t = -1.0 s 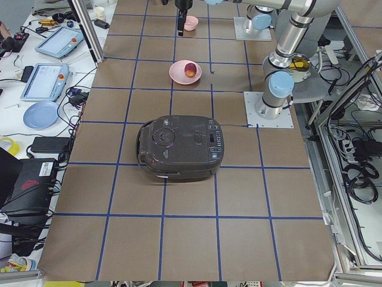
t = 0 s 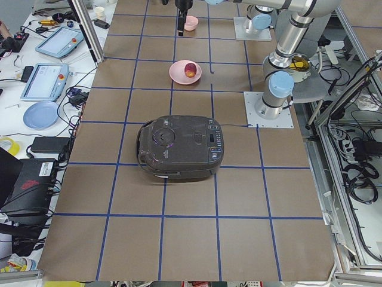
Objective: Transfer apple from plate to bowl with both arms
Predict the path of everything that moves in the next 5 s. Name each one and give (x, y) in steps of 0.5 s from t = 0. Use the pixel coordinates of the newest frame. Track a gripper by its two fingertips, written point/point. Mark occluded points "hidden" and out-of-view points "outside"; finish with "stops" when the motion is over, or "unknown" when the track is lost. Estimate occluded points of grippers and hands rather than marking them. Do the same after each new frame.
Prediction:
red apple: (190, 70) (190, 70) (190, 70) (190, 70) (190, 70) (190, 70) (190, 70) (190, 70) (190, 70) (188, 68) (184, 62)
left gripper: (180, 36)/(181, 32) (180, 36)/(181, 32) (180, 36)/(181, 32) (180, 36)/(180, 32) (179, 37)/(180, 33) (181, 48)/(182, 43) (184, 59)/(184, 54) (186, 66)/(186, 60) (188, 72)/(188, 66) (187, 72)/(187, 66) (183, 65)/(184, 60)

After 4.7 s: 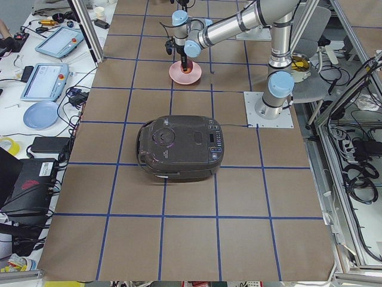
red apple: (187, 66) (182, 58) (178, 50) (178, 44) (180, 42) (183, 40) (185, 39) (186, 40) (186, 43) stops
small pink bowl: (190, 25) (188, 30) (186, 36) (187, 40) (187, 42) (187, 44) stops
left gripper: (185, 70)/(186, 65) (182, 62)/(182, 56) (178, 53)/(178, 48) (179, 48)/(179, 43) (181, 45)/(181, 40) (184, 44)/(183, 39) (187, 42)/(186, 37) (188, 43)/(187, 38) (188, 45)/(187, 40) (185, 43)/(184, 38) (177, 35)/(176, 30)
right gripper: (187, 21)/(187, 19) (186, 26)/(186, 25) (184, 32)/(184, 30) (186, 35)/(186, 34) (186, 38)/(186, 36) (186, 39)/(186, 37) (186, 41)/(186, 39) (186, 40)/(186, 38) (186, 38)/(186, 36) (186, 37)/(186, 34) outside

